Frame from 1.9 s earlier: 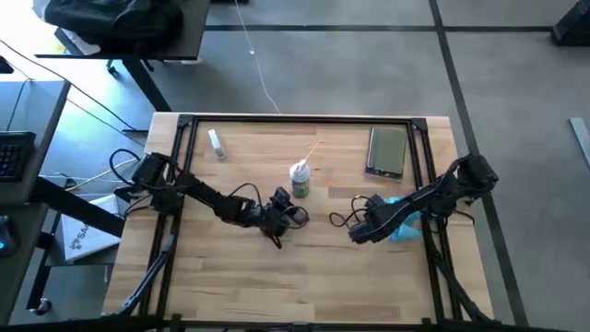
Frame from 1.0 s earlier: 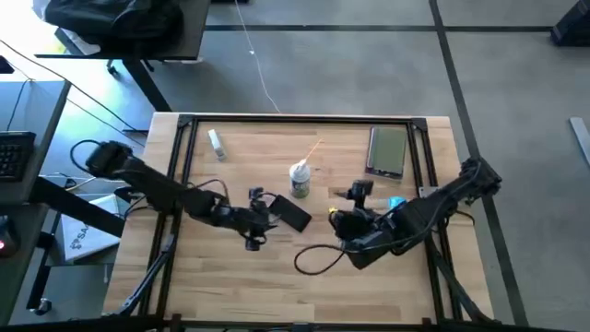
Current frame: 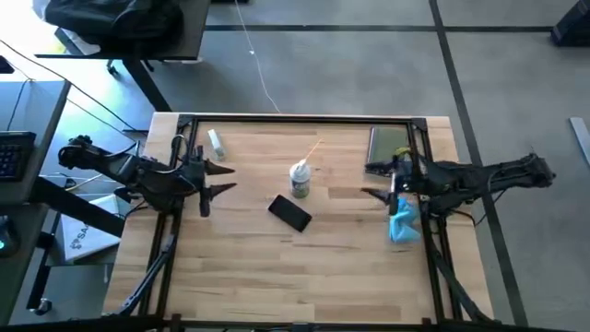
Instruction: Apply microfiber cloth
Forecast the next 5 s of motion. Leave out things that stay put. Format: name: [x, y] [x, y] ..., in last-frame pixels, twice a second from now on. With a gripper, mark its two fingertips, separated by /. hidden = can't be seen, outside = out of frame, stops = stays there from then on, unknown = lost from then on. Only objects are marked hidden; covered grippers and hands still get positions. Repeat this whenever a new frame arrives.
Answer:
left gripper: [235, 171]/[237, 184] [237, 177]/[238, 191] [236, 178]/[237, 192] [232, 176]/[233, 188] [231, 176]/[231, 187] [234, 181]/[234, 187] [236, 185]/[236, 188] [236, 177]/[236, 179] [234, 185]/[234, 186] [228, 205]/[227, 207] [230, 198]/[230, 200]
right gripper: [363, 166]/[360, 189] [381, 172]/[385, 194] [385, 174]/[390, 194] [380, 174]/[381, 191] [376, 178]/[376, 191] [375, 187]/[375, 196] [374, 196]/[374, 200] stops

